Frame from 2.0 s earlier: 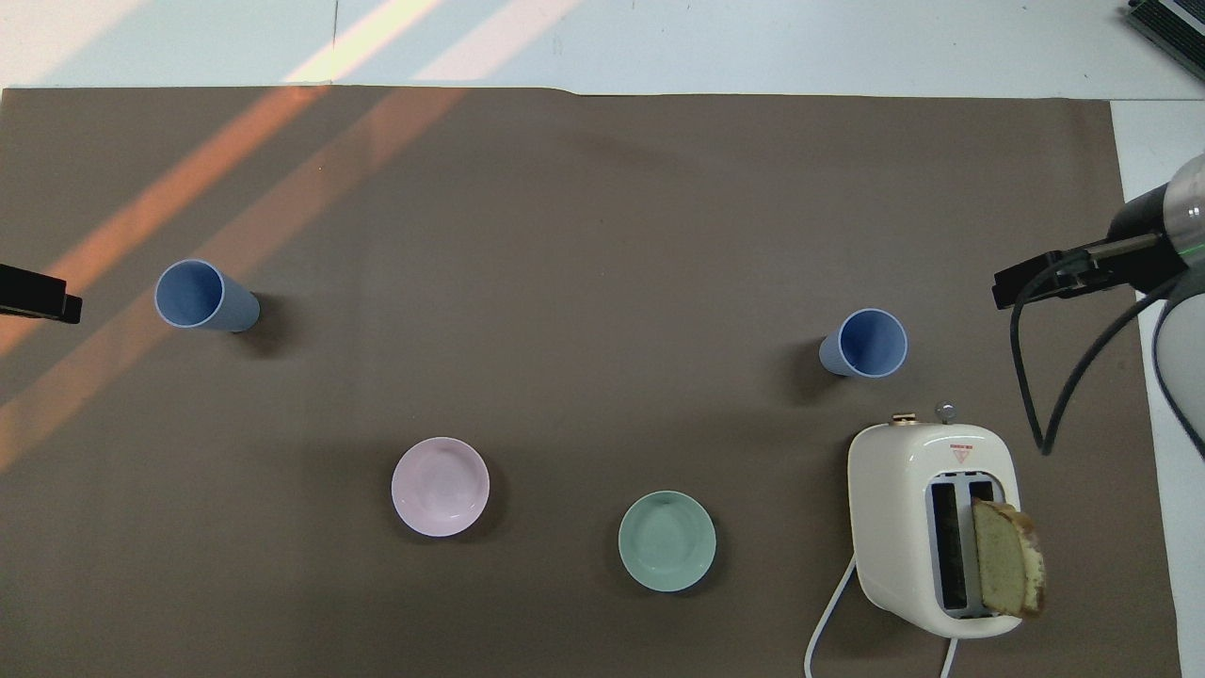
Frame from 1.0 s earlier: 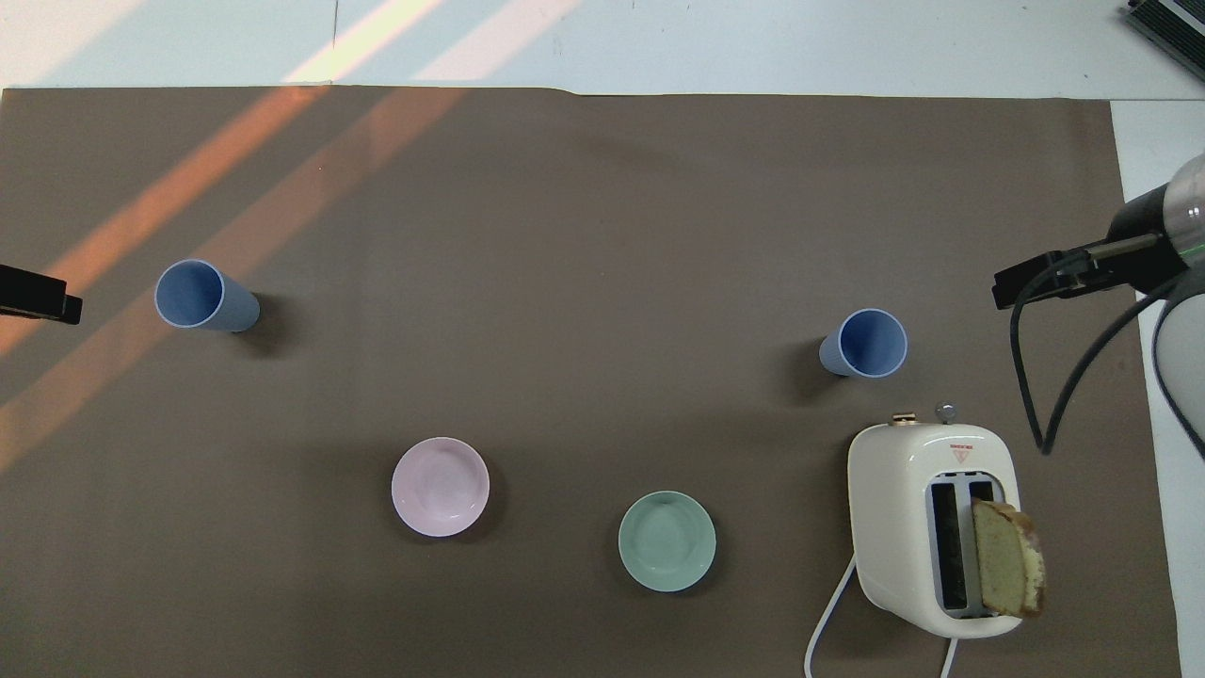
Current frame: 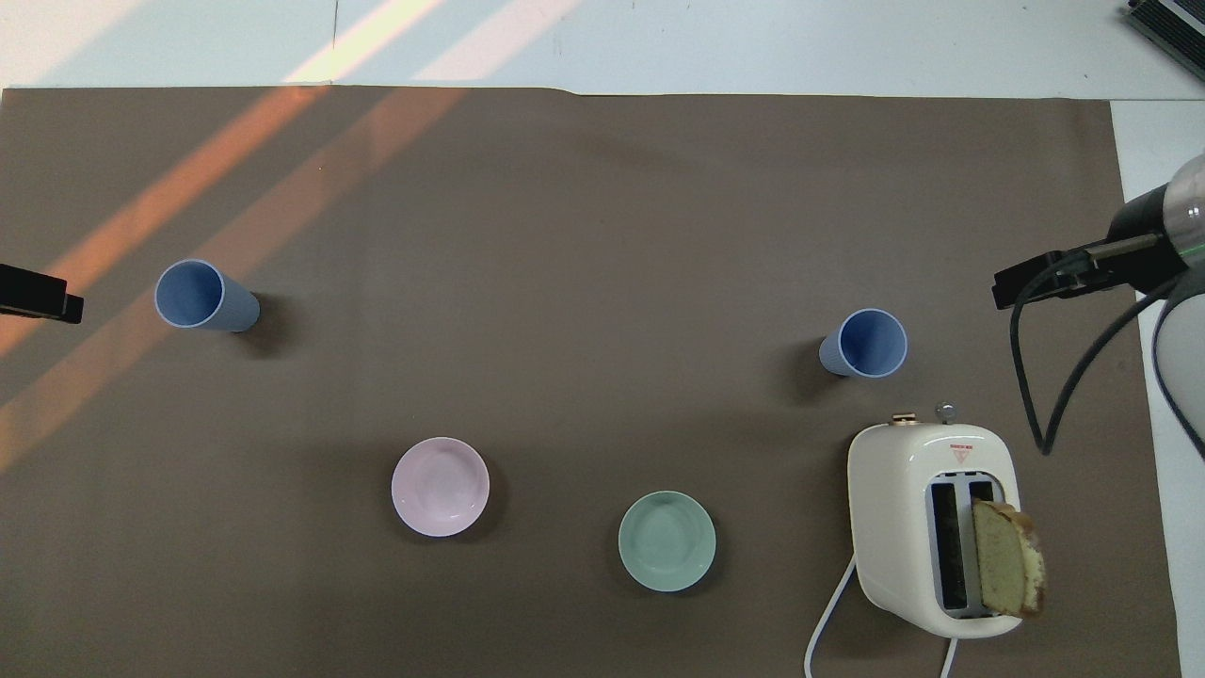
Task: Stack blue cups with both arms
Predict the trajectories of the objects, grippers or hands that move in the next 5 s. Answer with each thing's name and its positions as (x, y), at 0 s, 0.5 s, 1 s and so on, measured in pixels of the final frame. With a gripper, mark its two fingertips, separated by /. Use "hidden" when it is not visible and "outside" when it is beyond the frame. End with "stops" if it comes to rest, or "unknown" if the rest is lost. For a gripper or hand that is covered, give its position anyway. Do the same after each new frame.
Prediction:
blue cup: (205, 298) (205, 298) (205, 298) (205, 298) (205, 298) (205, 298) (205, 298) (205, 298) (229, 299) (320, 303) (455, 333)
left gripper: (83, 303)/(81, 318) (85, 300)/(83, 315) (88, 301)/(85, 316) (90, 296)/(87, 311) (98, 284)/(96, 299) (116, 272)/(115, 286) (154, 265)/(152, 278) (185, 288)/(184, 306) (205, 289)/(203, 302) (301, 291)/(299, 304) (447, 323)/(446, 335)

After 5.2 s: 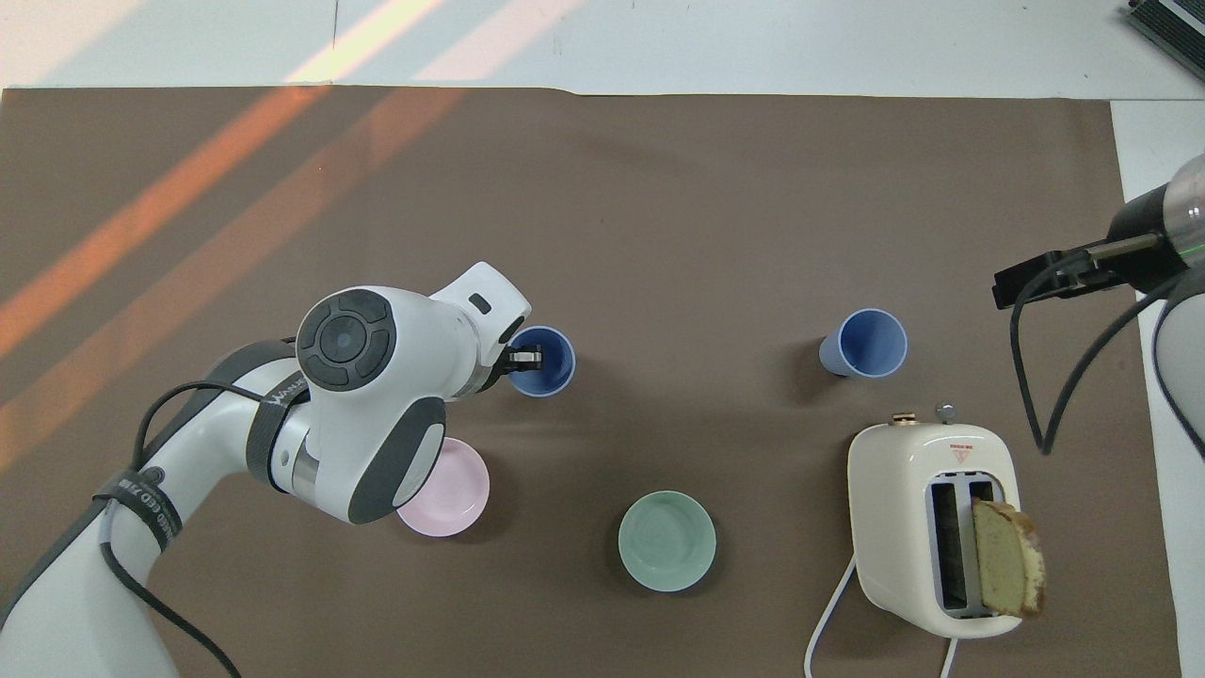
blue cup: (862, 345) (862, 345) (862, 345) (862, 345) (862, 345) (862, 345) (862, 345) (862, 345) (864, 345) (869, 344) (842, 325)
left gripper: (540, 354)/(540, 365) (558, 330)/(558, 345) (388, 296)/(387, 311) (208, 298)/(206, 312) (122, 306)/(119, 322) stops
right gripper: (994, 288)/(998, 303) (994, 288)/(998, 303) (997, 288)/(1000, 303) (1002, 286)/(1006, 301) (1000, 280)/(1003, 295) (978, 280)/(982, 295) (889, 315)/(895, 332) (874, 323)/(880, 339) (874, 330)/(880, 344) (884, 330)/(888, 342) (862, 305)/(865, 317)

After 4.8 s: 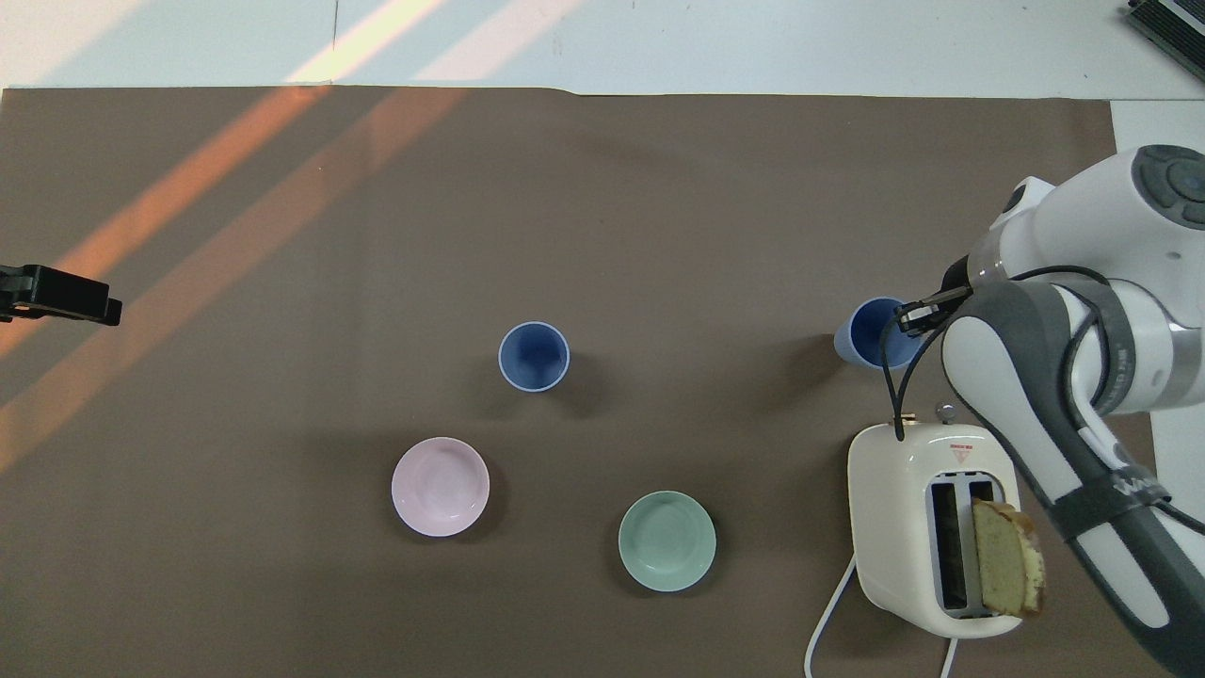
blue cup: (877, 335) (805, 315) (768, 308) (586, 341) (529, 350) stops
right gripper: (896, 316)/(900, 328) (825, 292)/(829, 305) (787, 284)/(791, 297) (577, 317)/(579, 330) (514, 326)/(516, 337) (514, 326)/(516, 338) (512, 328)/(513, 341) (520, 322)/(522, 341) (575, 300)/(577, 321) (800, 272)/(805, 294) (899, 259)/(905, 281)

